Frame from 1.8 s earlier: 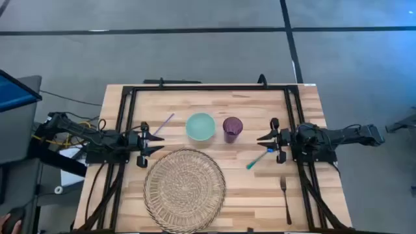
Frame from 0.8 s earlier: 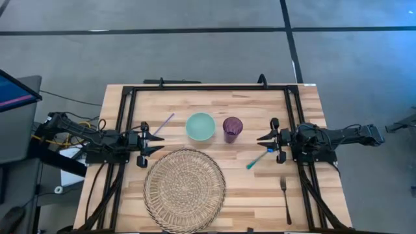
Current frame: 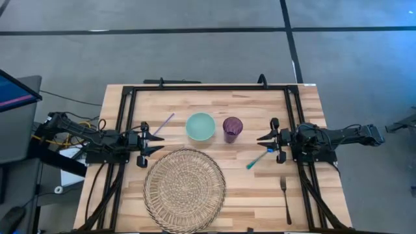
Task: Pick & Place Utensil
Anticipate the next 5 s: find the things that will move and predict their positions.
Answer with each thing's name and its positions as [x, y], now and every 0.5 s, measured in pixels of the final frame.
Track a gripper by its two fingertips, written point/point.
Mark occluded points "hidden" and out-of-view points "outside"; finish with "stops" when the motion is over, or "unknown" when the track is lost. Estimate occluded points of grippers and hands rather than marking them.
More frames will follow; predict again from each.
mint green bowl: [200, 127] [200, 127] [200, 127] [200, 127] [200, 127] [200, 127] [200, 126] [197, 125] [193, 126] [195, 133] [190, 158]
robot's left gripper: [165, 140]/[164, 146] [165, 140]/[164, 146] [165, 140]/[164, 146] [164, 139]/[164, 145] [168, 137]/[168, 143] [193, 139]/[194, 145] [195, 134]/[196, 140] [196, 135]/[196, 139] [196, 138]/[196, 138] [197, 140]/[197, 140] [185, 180]/[185, 181]
robot's right gripper: [257, 143]/[256, 140] [257, 143]/[256, 140] [257, 143]/[256, 140] [257, 143]/[256, 140] [257, 143]/[256, 140] [257, 142]/[257, 139] [260, 139]/[259, 136] [264, 134]/[264, 130] [263, 132]/[263, 129] [256, 130]/[256, 126] [250, 132]/[249, 126]

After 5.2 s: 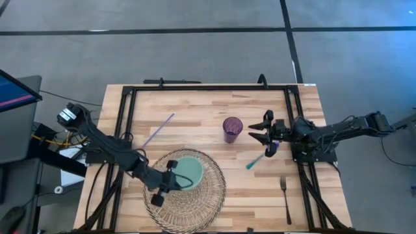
mint green bowl: [187, 173] [184, 178] [182, 184] [181, 182] [182, 183] [181, 187] stops
robot's left gripper: [182, 189]/[181, 189] [178, 195]/[178, 196] [173, 201]/[173, 202] [176, 198]/[174, 201] [176, 199]/[175, 203] [176, 204]/[174, 208] [179, 194]/[177, 199] [181, 189]/[179, 193] stops
robot's right gripper: [248, 133]/[248, 127] [247, 133]/[247, 128] [247, 133]/[247, 128] [247, 133]/[247, 128] [247, 133]/[247, 128] [247, 134]/[247, 128] [248, 136]/[248, 130] [237, 148]/[236, 142] [240, 171]/[240, 165] [258, 167]/[259, 161] [265, 157]/[265, 152]

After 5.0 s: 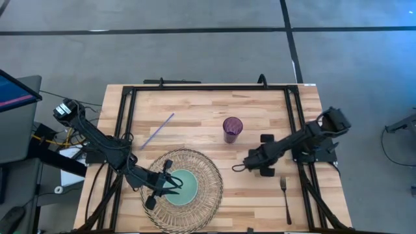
iridescent spoon: hidden hidden [263, 167] [233, 168] [199, 167] [182, 171] [181, 171] [178, 168] [177, 171] [176, 179] [176, 187]
robot's left gripper: [181, 189]/[179, 193] [181, 189]/[179, 193] [181, 189]/[179, 193] [180, 189]/[179, 194] [185, 180]/[183, 185] [188, 171]/[186, 180] [187, 171]/[186, 179] [191, 166]/[190, 173] [192, 163]/[191, 170] [192, 167]/[192, 167] [180, 184]/[180, 185]
robot's right gripper: [265, 157]/[265, 152] [264, 157]/[264, 155] [262, 168]/[262, 167] [225, 175]/[225, 175] [197, 171]/[197, 171] [186, 172]/[186, 172] [190, 169]/[191, 169] [189, 167]/[189, 167] [189, 168]/[189, 168] [189, 167]/[189, 165] [191, 178]/[191, 175]

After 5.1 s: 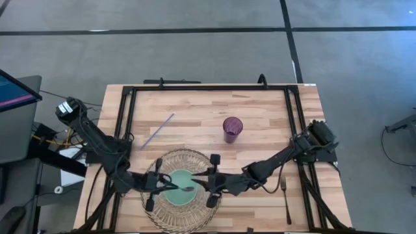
robot's left gripper: [177, 188]/[177, 189] [172, 186]/[172, 187] [171, 188]/[171, 189] [171, 188]/[171, 190] [171, 188]/[171, 190] [171, 189]/[171, 190] [172, 186]/[171, 193] [173, 187]/[171, 194] [169, 187]/[167, 194] stops
robot's right gripper: [192, 180]/[192, 176] [190, 177]/[190, 173] [189, 183]/[189, 179] [186, 185]/[186, 185] [188, 181]/[188, 181] [188, 181]/[188, 181] [188, 181]/[188, 181] [188, 181]/[188, 181] [188, 181]/[188, 181] [188, 181]/[188, 181] [193, 187]/[193, 187]

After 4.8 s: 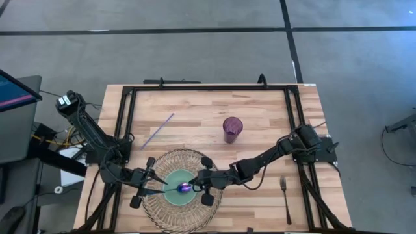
black fork: [286, 200] [286, 200] [286, 200] [286, 200] [286, 200] [286, 199] [285, 199] [280, 198] [252, 191] [223, 188] [204, 189]
robot's left gripper: [167, 185]/[165, 192] [168, 185]/[165, 192] [174, 175]/[172, 182] [177, 175]/[175, 182] [180, 170]/[178, 178] [181, 168]/[179, 175] [178, 174]/[176, 181] [178, 174]/[176, 181] [178, 174]/[176, 181] [178, 173]/[176, 180] [178, 168]/[177, 174]
robot's right gripper: [189, 184]/[189, 184] [211, 188]/[211, 188] [255, 197]/[258, 195] [281, 202]/[285, 201] [284, 202]/[287, 201] [285, 196]/[289, 195] [285, 198]/[289, 197] [283, 199]/[284, 198] [253, 192]/[254, 191] [221, 191]/[221, 191] [203, 192]/[203, 192]

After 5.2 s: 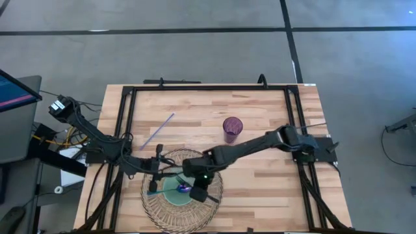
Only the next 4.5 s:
black fork: [197, 189] [196, 187] [196, 185] [197, 185] [198, 187] [198, 187] [198, 185] [198, 181] [199, 173] [200, 164]
robot's left gripper: [178, 166]/[177, 173] [176, 175]/[174, 182] [176, 185]/[173, 191] [187, 182]/[183, 190] [187, 178]/[184, 185] [186, 182]/[184, 186] [185, 185]/[184, 185] [185, 184]/[185, 184] [187, 178]/[187, 178] [188, 168]/[188, 168]
robot's right gripper: [198, 193]/[198, 193] [198, 190]/[198, 190] [197, 187]/[197, 187] [197, 187]/[197, 187] [198, 189]/[198, 189] [198, 189]/[198, 188] [198, 188]/[198, 187] [205, 164]/[206, 161] [215, 170]/[216, 167] [226, 161]/[228, 157]

